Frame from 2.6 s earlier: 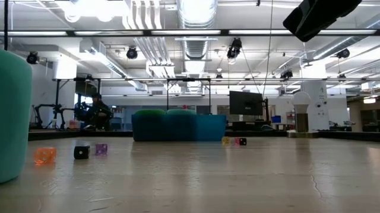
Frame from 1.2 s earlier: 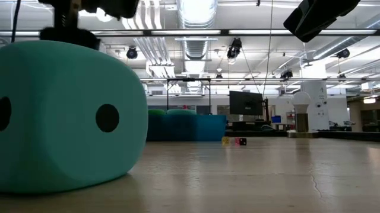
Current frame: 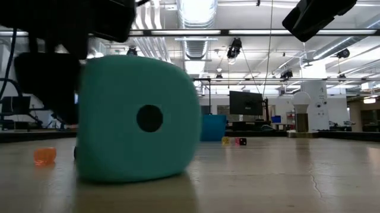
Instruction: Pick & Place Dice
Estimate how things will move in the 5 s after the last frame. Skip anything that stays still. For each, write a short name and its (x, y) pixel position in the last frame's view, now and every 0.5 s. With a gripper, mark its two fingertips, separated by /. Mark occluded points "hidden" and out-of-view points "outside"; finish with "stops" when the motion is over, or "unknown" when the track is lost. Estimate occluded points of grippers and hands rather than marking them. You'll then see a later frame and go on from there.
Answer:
large teal foam die: (138, 119) (163, 121) (188, 122) (213, 124) stops
robot's left gripper: (73, 121)/(82, 55) (158, 118)/(181, 94) (172, 116)/(193, 104) (152, 57)/(164, 31) (143, 34)/(148, 8) stops
robot's right gripper: (298, 33)/(298, 33) (298, 33)/(298, 33) (293, 35)/(293, 35) (285, 25)/(285, 25) (274, 19)/(274, 19) (264, 18)/(259, 27) (262, 11)/(254, 25) (262, 11)/(254, 24) (250, 2)/(245, 17) (245, 23)/(240, 34) (236, 40)/(229, 50)

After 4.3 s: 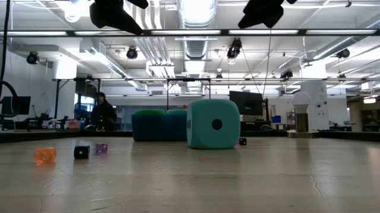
robot's right gripper: (246, 15)/(241, 27) (238, 29)/(231, 39) (233, 48)/(226, 57) (228, 67)/(216, 76) (218, 78)/(209, 87) (218, 94)/(209, 100) (219, 98)/(211, 103) (219, 105)/(212, 109) stops

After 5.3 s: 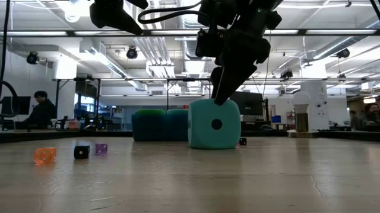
large teal foam die: (214, 124) (216, 117) (217, 110) (218, 103) (214, 92) (210, 80) (211, 87) (209, 101) (206, 106) (205, 106) (204, 109)
robot's right gripper: (221, 105)/(214, 111) (221, 105)/(214, 110) (221, 102)/(213, 108) (226, 83)/(217, 91) (228, 55)/(222, 64) (213, 53)/(212, 60) (216, 76)/(213, 79) (211, 91)/(208, 93) (208, 96)/(206, 97) (207, 96)/(204, 97) (206, 95)/(203, 96)

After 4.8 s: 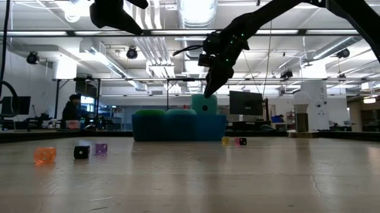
large teal foam die: (204, 106) (205, 113) (205, 118) (205, 119) (205, 119) (205, 119) (205, 119) (204, 121) stops
robot's right gripper: (206, 95)/(204, 96) (205, 94)/(203, 96) (203, 93)/(201, 94) (206, 96)/(203, 99) (206, 107)/(203, 109) (206, 106)/(203, 108) (209, 102)/(205, 105) (210, 107)/(206, 110) (207, 102)/(204, 104) (206, 109)/(202, 112) (207, 101)/(203, 104)

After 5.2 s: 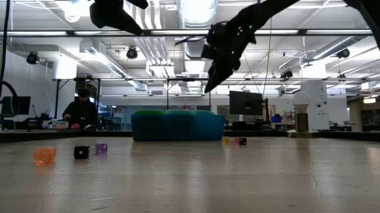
robot's left gripper: (143, 33)/(147, 7) (143, 33)/(147, 7) (143, 33)/(147, 7) (143, 33)/(147, 7) (145, 31)/(150, 3) (147, 28)/outside stops
robot's right gripper: (209, 89)/(205, 92) (227, 47)/(222, 53) (246, 37)/(236, 46) (259, 36)/(247, 51) (274, 41)/(260, 61) (278, 47)/(256, 66) (280, 79)/(259, 93) (261, 86)/(242, 99) (251, 56)/(231, 73) (255, 50)/(236, 72) (259, 56)/(242, 78)

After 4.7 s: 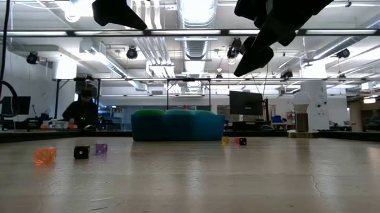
small black die: (243, 141) (243, 141) (243, 141) (243, 141) (243, 141) (236, 128) (228, 112) (219, 95) hidden hidden hidden
robot's left gripper: (147, 28)/outside (147, 28)/outside (147, 28)/outside (147, 28)/outside (147, 28)/outside (147, 28)/outside (147, 28)/outside (147, 28)/outside (144, 36)/(149, 9) (148, 32)/(153, 2) (148, 31)/(154, 2)
robot's right gripper: (255, 51)/(238, 75) (257, 60)/(243, 77) (248, 107)/(245, 112) (245, 136)/(243, 137) (245, 145)/(243, 144) (244, 145)/(244, 144) (243, 109)/(243, 110) (219, 85)/(220, 86) (201, 106)/(203, 107) (198, 105)/(201, 106) (209, 102)/(213, 104)

